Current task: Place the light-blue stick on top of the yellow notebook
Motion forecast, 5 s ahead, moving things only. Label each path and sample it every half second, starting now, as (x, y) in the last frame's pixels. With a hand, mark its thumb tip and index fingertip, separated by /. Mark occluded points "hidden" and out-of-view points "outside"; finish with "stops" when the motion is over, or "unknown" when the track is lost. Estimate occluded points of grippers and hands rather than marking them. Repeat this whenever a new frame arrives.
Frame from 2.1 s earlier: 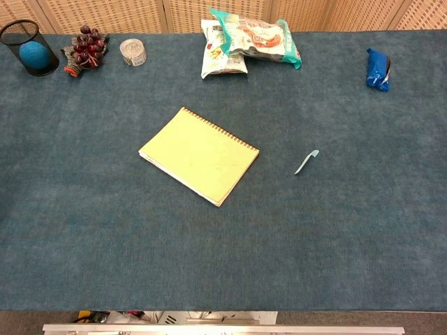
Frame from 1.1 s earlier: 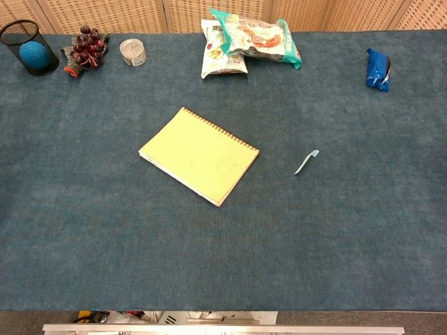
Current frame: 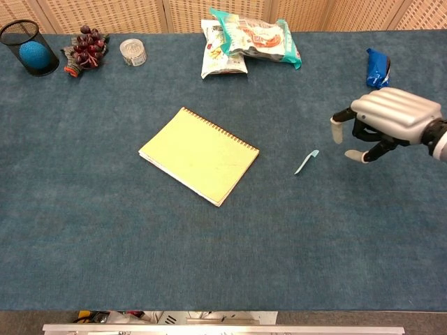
light-blue paper strip: (307, 161) (307, 161) (307, 161) (306, 161) (305, 162) (285, 154) (248, 146) (210, 151) (201, 158) (206, 154) (212, 153)
right robot hand: (346, 154)/(339, 142) (324, 168)/(315, 157) (312, 168)/(305, 159) (305, 165)/(301, 162) (302, 167)/(300, 165) (283, 156)/(281, 153) (246, 146)/(245, 143) (210, 150)/(209, 147) (203, 160)/(201, 154) (210, 162)/(206, 147) (218, 161)/(213, 147)

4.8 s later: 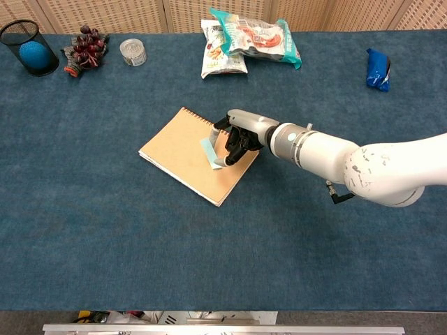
left robot hand: outside outside outside outside (8, 135)/(44, 91) (22, 135)/(59, 94) (24, 135)/(61, 92) (19, 135)/(55, 92) stops
right robot hand: (215, 161)/(211, 147) (222, 161)/(217, 149) (233, 151)/(226, 136) (263, 119)/(255, 106) (339, 60)/(319, 62) (337, 81)/(310, 89) (274, 137)/(252, 147) (241, 149)/(223, 158) (233, 156)/(217, 165) (233, 162)/(217, 171) (233, 165)/(216, 174)

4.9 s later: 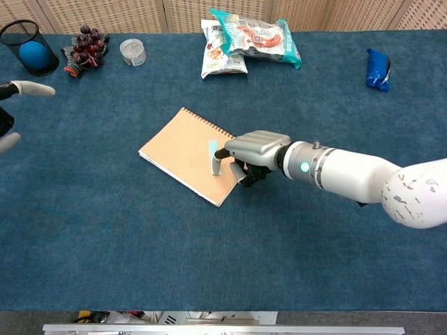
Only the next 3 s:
left robot hand: (18, 135)/(54, 92) (17, 136)/(52, 91) (18, 136)/(52, 92) (19, 137)/(53, 92) (18, 137)/(52, 91) (8, 129)/(35, 82) (0, 112)/(1, 68)
right robot hand: (233, 164)/(216, 173) (234, 167)/(217, 177) (234, 166)/(217, 175) (236, 165)/(218, 174) (244, 158)/(226, 167) (280, 120)/(256, 126) (362, 77)/(335, 75)

